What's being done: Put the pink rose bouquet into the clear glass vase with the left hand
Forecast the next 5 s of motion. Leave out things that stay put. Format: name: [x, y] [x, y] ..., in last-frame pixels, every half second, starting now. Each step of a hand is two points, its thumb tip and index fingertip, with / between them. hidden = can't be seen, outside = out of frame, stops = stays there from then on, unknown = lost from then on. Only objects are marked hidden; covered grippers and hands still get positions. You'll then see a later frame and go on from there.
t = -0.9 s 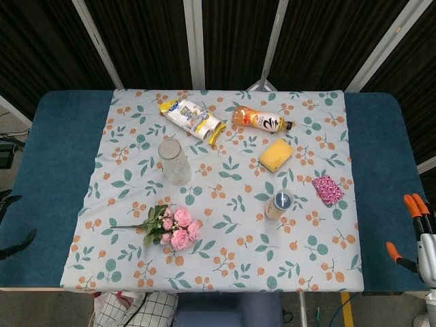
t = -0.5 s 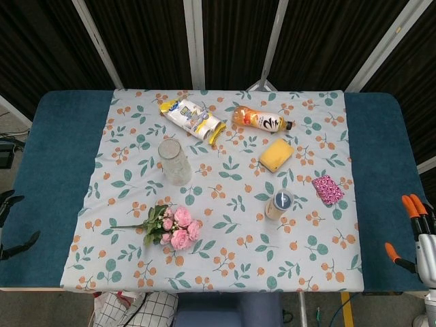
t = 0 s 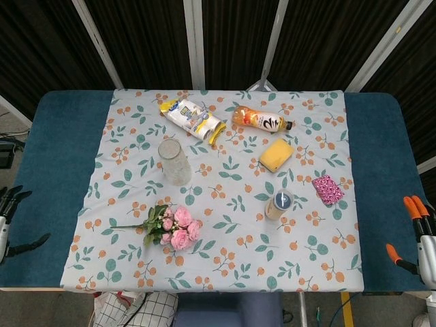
pink rose bouquet: [168, 228] [168, 228] [168, 228] [169, 228] [166, 230] [168, 218] [180, 192] [181, 131] [187, 100] [194, 110] [180, 125]
left robot hand: [50, 234]/[31, 192] [112, 234]/[111, 189] [154, 246]/[159, 203] [172, 245]/[178, 204] [168, 240]/[174, 212] [166, 223]/[167, 189] [169, 196]/[181, 153] [165, 140]/[178, 92] [174, 111]/[183, 68] [181, 119]/[191, 78] [171, 134]/[175, 88]
right robot hand: [388, 245]/[405, 198] [388, 246]/[405, 199] [386, 246]/[403, 199] [390, 245]/[407, 198] [390, 245]/[409, 198] [389, 245]/[408, 198] [391, 244]/[411, 196] [399, 239]/[422, 193] [405, 237]/[431, 193] [408, 238]/[434, 193] [408, 238]/[435, 193]

